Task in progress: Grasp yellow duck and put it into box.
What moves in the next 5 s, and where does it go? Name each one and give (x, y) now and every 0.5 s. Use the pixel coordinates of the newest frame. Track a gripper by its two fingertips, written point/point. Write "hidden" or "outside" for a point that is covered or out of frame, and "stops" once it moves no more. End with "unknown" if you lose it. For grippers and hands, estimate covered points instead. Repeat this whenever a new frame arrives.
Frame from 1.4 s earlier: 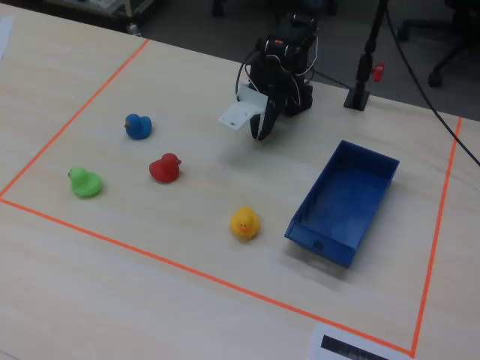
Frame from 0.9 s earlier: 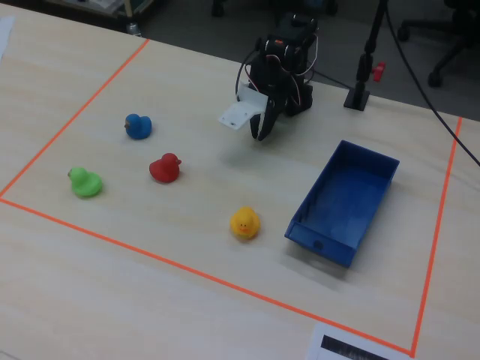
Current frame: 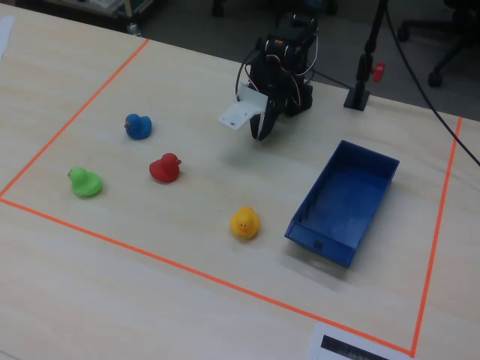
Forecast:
yellow rubber duck: (245, 223) (245, 223) (245, 223) (245, 223) (245, 223) (245, 223) (245, 223) (244, 223) (241, 223) (238, 203) (272, 169)
gripper: (257, 140)/(258, 140) (257, 140)/(258, 140) (257, 140)/(258, 140) (257, 140)/(258, 140) (257, 140)/(257, 140) (248, 133)/(267, 143) (245, 167)/(274, 185) (244, 198)/(276, 217) (229, 217)/(261, 236) (223, 226)/(227, 229) (264, 155)/(269, 157)

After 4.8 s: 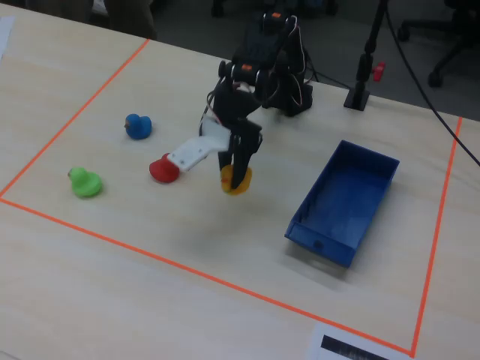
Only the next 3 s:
yellow rubber duck: (235, 178) (343, 149) (349, 175) (339, 189) stops
gripper: (228, 185)/(231, 187) (335, 157)/(340, 159) (339, 180)/(352, 184) (318, 172)/(341, 180) (258, 135)/(258, 135) (255, 144)/(255, 144) (257, 140)/(257, 140)

